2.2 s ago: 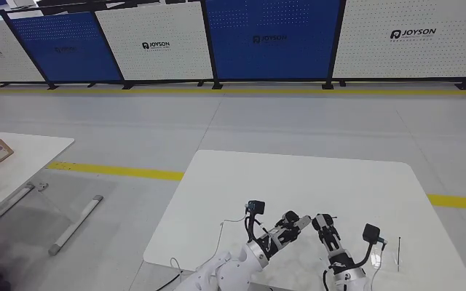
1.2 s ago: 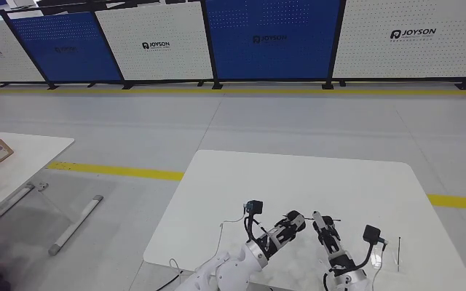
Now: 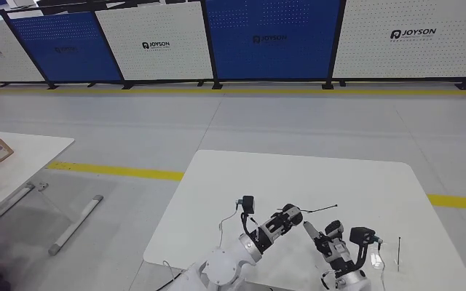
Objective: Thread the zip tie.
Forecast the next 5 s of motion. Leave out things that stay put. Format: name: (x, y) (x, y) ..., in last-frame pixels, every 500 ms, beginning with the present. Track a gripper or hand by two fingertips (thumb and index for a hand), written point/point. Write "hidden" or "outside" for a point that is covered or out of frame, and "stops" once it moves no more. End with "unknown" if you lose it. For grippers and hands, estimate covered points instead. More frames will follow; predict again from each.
robot's left gripper: (300, 207)/(300, 206) (302, 207)/(302, 207) (304, 208)/(304, 208) (306, 210)/(306, 210) stops
robot's right gripper: (304, 223)/(331, 222) (299, 224)/(329, 222) (303, 217)/(324, 216) (306, 216)/(314, 215) (304, 215)/(313, 214) (309, 214)/(310, 214) (307, 215)/(307, 215) (307, 214)/(316, 213) (306, 214)/(315, 213) (311, 213)/(316, 213) (310, 214)/(311, 214)

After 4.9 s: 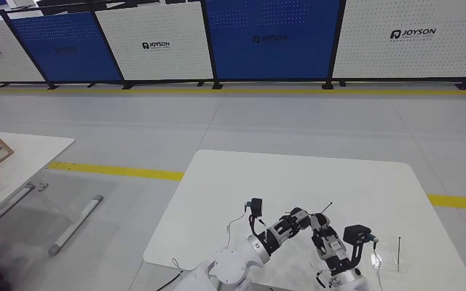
black zip tie: (311, 215) (309, 216) (308, 218) (307, 220) (306, 220) (305, 220) (303, 219) (299, 212) (295, 208) (292, 210) (269, 198)
robot's left gripper: (308, 211)/(308, 210) (309, 210)/(309, 210) (314, 215)/(314, 215) (314, 215)/(314, 215) (313, 215)/(313, 215) (313, 217)/(313, 216) (311, 215)/(311, 215) (305, 207)/(305, 207) (292, 201)/(292, 201) (292, 203)/(292, 202) (269, 190)/(269, 190)
robot's right gripper: (312, 214)/(312, 214) (308, 214)/(308, 214) (308, 216)/(308, 216) (307, 216)/(308, 216) (307, 216)/(307, 216) (305, 216)/(306, 216) (306, 215)/(307, 215) (304, 218)/(321, 216) (334, 223)/(348, 222) (333, 228)/(355, 228) (368, 222)/(383, 227)

